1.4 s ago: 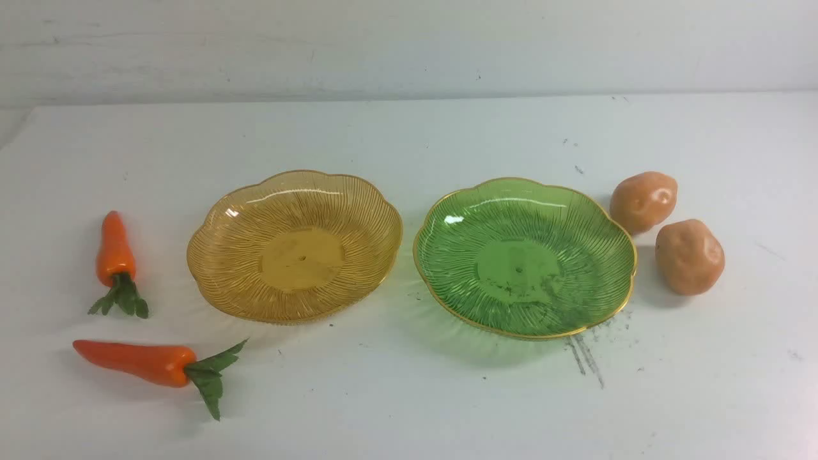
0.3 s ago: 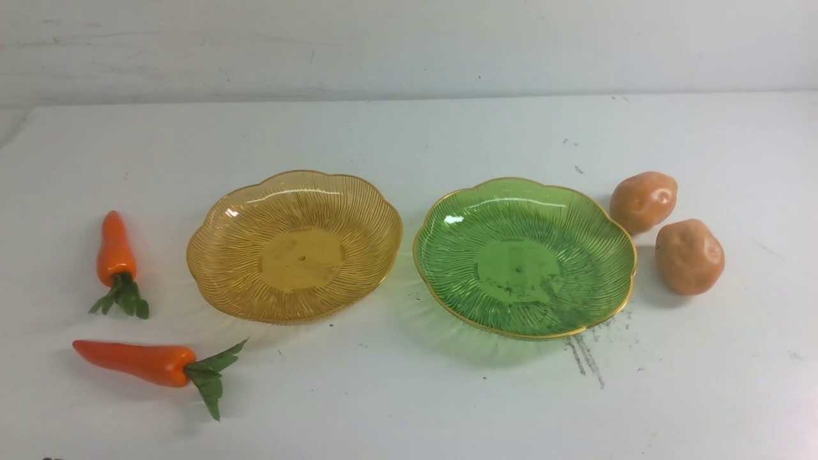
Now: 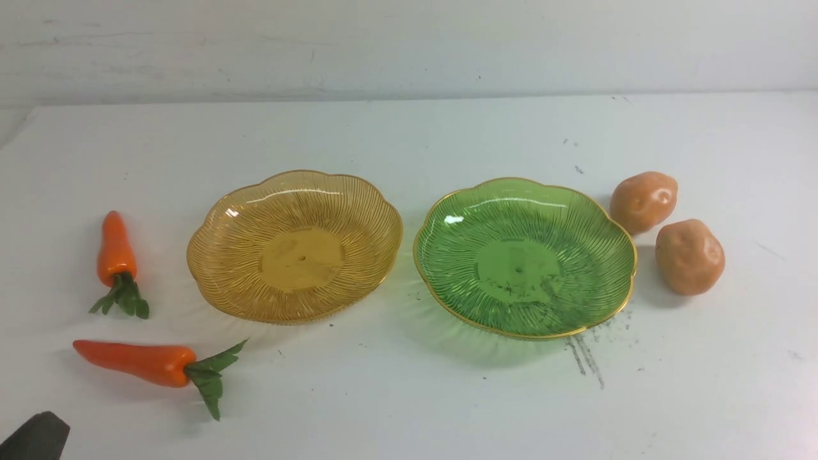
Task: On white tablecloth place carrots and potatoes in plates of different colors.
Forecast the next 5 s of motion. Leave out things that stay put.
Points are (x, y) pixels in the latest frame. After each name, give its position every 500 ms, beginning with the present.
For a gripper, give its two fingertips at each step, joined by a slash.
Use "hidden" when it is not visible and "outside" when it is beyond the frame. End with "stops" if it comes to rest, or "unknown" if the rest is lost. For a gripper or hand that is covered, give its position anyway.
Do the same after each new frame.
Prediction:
orange toy carrot with green leaves: (156, 367) (156, 367) (156, 367) (156, 367) (156, 367) (156, 367) (149, 366) (174, 282) (208, 178) (280, 227) (309, 248)
robot's left gripper: (41, 425)/(41, 425) outside outside (155, 351)/(155, 351) (116, 294)/(117, 294) (159, 297)/(180, 308) (147, 330)/(171, 374) (146, 353)/(164, 372) (203, 144)/(232, 149) (288, 172)/(328, 192) (131, 132)/(138, 133)
robot's right gripper: outside outside outside (759, 306)/(760, 306) (707, 385)/(707, 385) (696, 376)/(696, 376) (694, 363)/(694, 362) (687, 356)/(687, 356) (677, 350)/(677, 350) stops

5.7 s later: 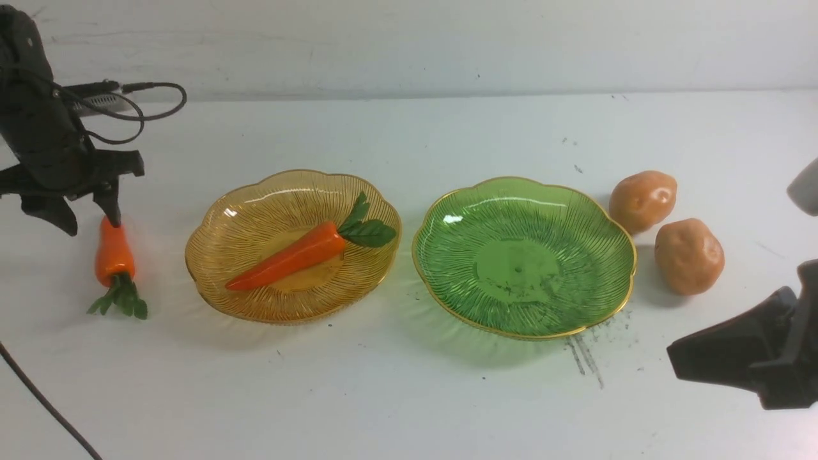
orange toy carrot with green leaves: (116, 264) (104, 267) (242, 155) (276, 210) (274, 230) stops
light brown toy potato: (689, 256) (689, 256) (689, 256) (689, 256) (689, 256) (694, 246) (708, 224) (721, 201) (631, 223) (541, 246) (489, 256)
robot's left gripper: (61, 209)/(95, 204) (79, 254)/(112, 249) (226, 140)/(254, 136) (245, 176)/(290, 186) (229, 57)/(230, 57) (152, 130)/(152, 130) (154, 155)/(154, 155) stops
robot's right gripper: (676, 355)/(676, 355) (676, 355)/(676, 355) (675, 349)/(675, 349) (676, 350)/(676, 350) outside (731, 202)/(791, 208) (653, 241)/(713, 246) (684, 209)/(738, 211) (501, 242)/(545, 235) (486, 252)/(540, 238) (656, 82)/(689, 82)

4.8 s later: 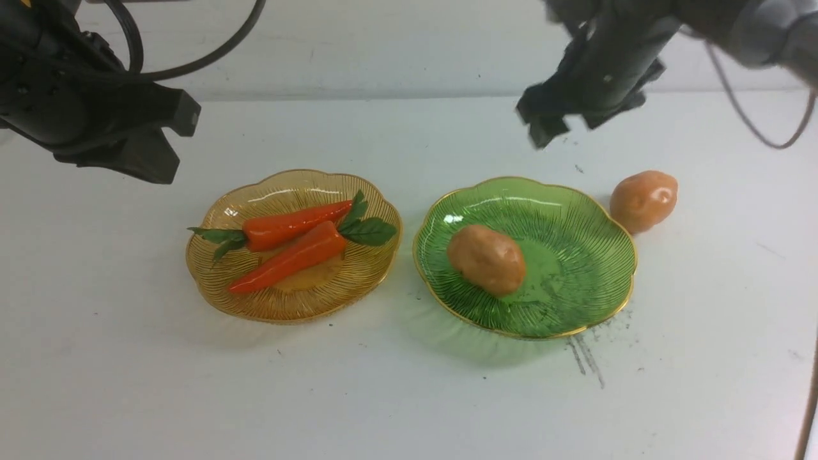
light brown toy potato: (487, 259) (492, 250) (497, 241) (502, 231) stops
light brown toy potato: (643, 202) (648, 200) (652, 198) (657, 197) (622, 214) (587, 230) (581, 245) (582, 258) stops
robot's left gripper: (154, 155)/(154, 155) (161, 154)/(161, 154) (161, 154)/(161, 154) (161, 154)/(161, 154) (161, 154)/(161, 154) (161, 154)/(161, 154) (158, 149)/(158, 149) (57, 297)/(57, 297) outside outside outside
robot's right gripper: (539, 141)/(586, 126) (695, 119)/(722, 132) (635, 169)/(683, 201) (632, 185)/(676, 208) (578, 95)/(629, 108) (554, 211)/(610, 210) (579, 140)/(637, 140) outside outside outside outside

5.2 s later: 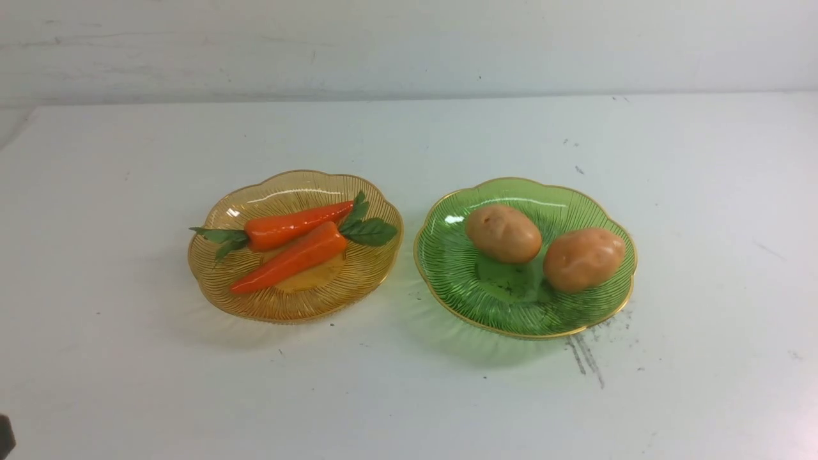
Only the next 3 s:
robot's left gripper: outside (53, 456)/(53, 456) outside stops

